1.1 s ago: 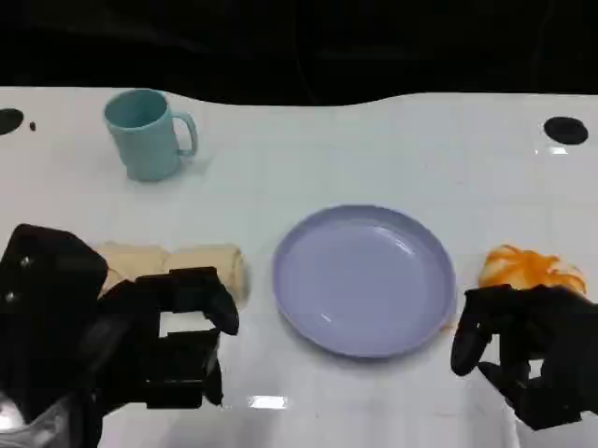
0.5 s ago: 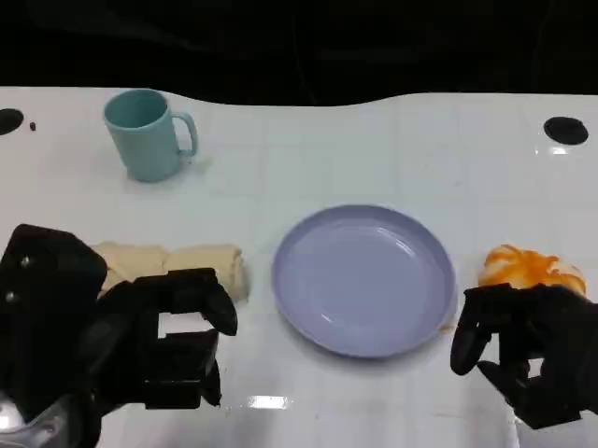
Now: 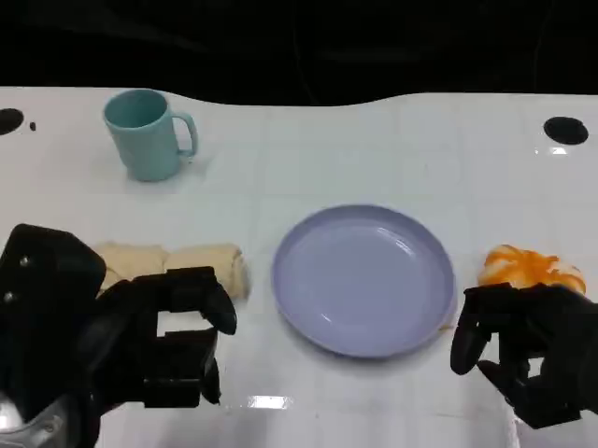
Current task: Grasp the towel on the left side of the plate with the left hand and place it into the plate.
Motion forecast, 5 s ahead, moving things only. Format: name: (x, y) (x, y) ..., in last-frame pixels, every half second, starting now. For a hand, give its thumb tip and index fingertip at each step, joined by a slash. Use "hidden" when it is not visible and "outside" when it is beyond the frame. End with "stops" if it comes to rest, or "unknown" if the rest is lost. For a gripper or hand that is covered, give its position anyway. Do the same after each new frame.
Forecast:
rolled beige towel: (160, 274) (160, 274) (160, 274) (159, 275) (157, 277) (155, 278) (179, 251) (259, 212) (340, 237) (343, 266) (345, 273)
left robot hand: (214, 401)/(230, 332) (225, 338)/(242, 268) (200, 309)/(220, 222) (185, 302)/(205, 214) (182, 305)/(200, 228) (178, 308)/(195, 243) (198, 280)/(215, 219) (279, 245)/(299, 180) (360, 270)/(383, 205) (364, 284)/(389, 206) (356, 277)/(379, 190)
right robot hand: (478, 362)/(458, 371) (473, 363)/(452, 373) (469, 362)/(449, 372) stops

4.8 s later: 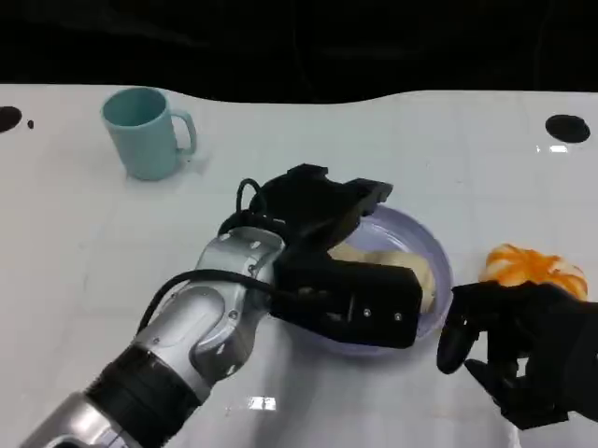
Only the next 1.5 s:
left robot hand: (366, 279)/(391, 189) (340, 274)/(361, 191) (297, 305)/(317, 227) (230, 391)/(251, 315)

